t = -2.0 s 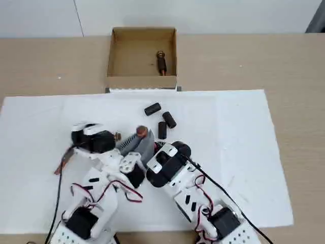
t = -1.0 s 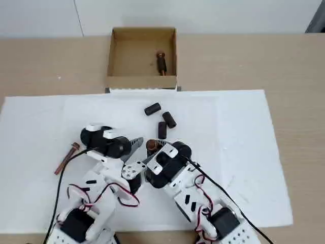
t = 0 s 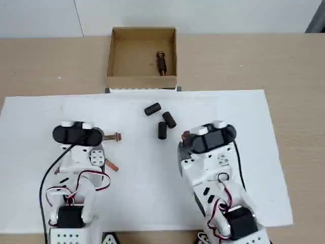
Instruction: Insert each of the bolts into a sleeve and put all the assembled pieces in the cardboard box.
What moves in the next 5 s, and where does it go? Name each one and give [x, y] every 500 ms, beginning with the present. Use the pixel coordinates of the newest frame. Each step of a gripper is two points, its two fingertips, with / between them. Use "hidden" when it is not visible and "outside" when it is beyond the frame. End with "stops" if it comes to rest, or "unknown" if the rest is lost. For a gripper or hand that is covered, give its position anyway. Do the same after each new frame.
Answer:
copper bolt: [189, 141] [178, 107] hidden hidden hidden [150, 76] [150, 76] [150, 76] hidden hidden hidden
black sleeve: [188, 141] [177, 106] hidden hidden hidden [150, 76] [150, 76] hidden hidden hidden hidden
bolt with black sleeve: [161, 64] [161, 64] hidden hidden hidden hidden [169, 62] stops
left gripper: [89, 136]/[101, 136] [90, 142]/[101, 143] stops
right gripper: [182, 143]/[194, 139] [171, 110]/[184, 106] [160, 89]/[171, 83] [149, 67]/[159, 60] [150, 69]/[162, 60] [151, 70]/[166, 59] [154, 86]/[168, 75] [160, 108]/[173, 101] [162, 121]/[176, 114] [162, 123]/[175, 116] [166, 119]/[176, 115]

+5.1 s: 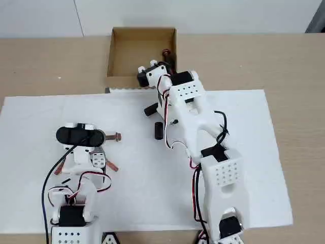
black sleeve: [172, 117] [172, 112] hidden [224, 133] [227, 144] [227, 145] [227, 145] [227, 145] [230, 137] [233, 129] [233, 124]
left gripper: [90, 142]/[101, 143] [90, 142]/[101, 143] [80, 135]/[92, 136] [58, 133]/[75, 135] [57, 146]/[73, 152] [60, 147]/[76, 154] [64, 149]/[75, 156] [67, 152]/[73, 156] [60, 139]/[67, 142] [61, 125]/[70, 127] [73, 119]/[82, 118]
right gripper: [167, 118]/[176, 114] [167, 112]/[177, 108] [185, 105]/[196, 103] [218, 132]/[230, 132] [221, 143]/[233, 143] [221, 144]/[233, 144] [221, 144]/[233, 144] [221, 144]/[233, 144] [224, 138]/[236, 137] [226, 132]/[239, 131] [210, 133]/[223, 130]

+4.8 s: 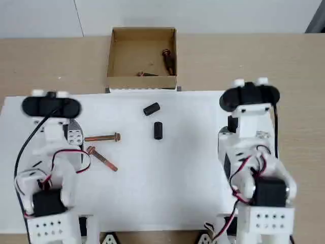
copper bolt: hidden [94, 126] [111, 127] [124, 129] [133, 134] [143, 138] [149, 145] [145, 143] [154, 152] [154, 152] [179, 141]
black sleeve: [233, 124] hidden hidden [154, 152] [154, 152] [154, 151] hidden [153, 151] [153, 152] [154, 152] [179, 141]
left gripper: [63, 119]/[72, 118] [87, 120]/[98, 117] [100, 119]/[111, 115] [112, 120]/[122, 116] [123, 125]/[133, 122] [133, 131]/[143, 128] [141, 140]/[155, 140] [132, 134]/[165, 139] [137, 146]/[156, 160] [116, 128]/[146, 132] [81, 122]/[90, 125]
right gripper: [225, 128]/[240, 126] [186, 141]/[199, 136] [163, 151]/[174, 144] [149, 157]/[160, 148] [149, 156]/[160, 147] [149, 155]/[160, 146] [149, 155]/[160, 146] [149, 155]/[159, 146] [149, 156]/[159, 146] [149, 156]/[160, 147] [173, 145]/[184, 139]

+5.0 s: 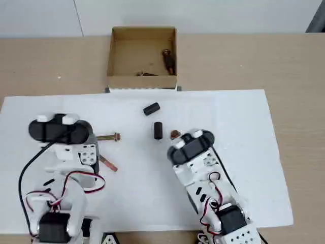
copper bolt: [179, 141] hidden [174, 97] [154, 59] hidden hidden hidden [157, 64] hidden hidden [157, 64]
black sleeve: [179, 141] hidden [174, 97] [154, 58] hidden hidden hidden [157, 63] hidden hidden [157, 63]
left gripper: [81, 122]/[90, 125] [86, 143]/[95, 145] [86, 147]/[95, 149] stops
right gripper: [173, 145]/[184, 139] [180, 139]/[193, 134] [168, 102]/[180, 97] [149, 61]/[160, 55] [148, 56]/[157, 49] [149, 59]/[160, 52] [152, 62]/[166, 55] [155, 64]/[172, 57] [154, 85]/[170, 82] [154, 106]/[170, 105] [145, 118]/[161, 115]

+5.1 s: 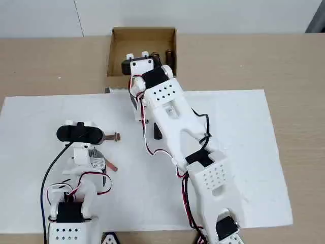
left gripper: [86, 147]/[95, 149] [86, 147]/[95, 149] [86, 147]/[95, 149] [86, 147]/[95, 149] [86, 147]/[95, 149] [82, 141]/[92, 142] [78, 133]/[87, 133] [80, 131]/[89, 134] [87, 132]/[95, 141] [97, 131]/[101, 142] [104, 131]/[107, 140]
right gripper: [143, 119]/[158, 117] [143, 123]/[159, 121] [144, 126]/[159, 123] [145, 127]/[159, 125] [147, 129]/[158, 127] [165, 128]/[176, 126] [188, 125]/[199, 125] [201, 134]/[212, 136] [208, 151]/[219, 154] stops

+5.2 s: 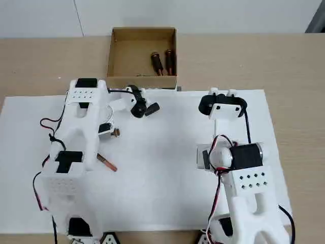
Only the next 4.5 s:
copper bolt: [103, 136] [109, 125] [116, 109] [114, 113] hidden hidden hidden [132, 127] [134, 129] [138, 131]
black sleeve: hidden [212, 142] [215, 141] [216, 145] [205, 147] [187, 146] [170, 144] [154, 143] stops
left gripper: [106, 132]/[108, 138] [112, 121]/[114, 128] [118, 104]/[122, 110] [115, 105]/[122, 109] [107, 111]/[116, 111] [109, 112]/[118, 110] [116, 116]/[125, 114] [122, 121]/[132, 117] [126, 124]/[136, 120] [130, 126]/[140, 122]
right gripper: [208, 154]/[219, 156] [207, 147]/[219, 148] [209, 144]/[221, 143] [209, 148]/[223, 146] [197, 149]/[211, 145] [181, 147]/[193, 142] [164, 147]/[176, 140] [148, 146]/[159, 137] [146, 147]/[156, 137] [147, 147]/[157, 136]

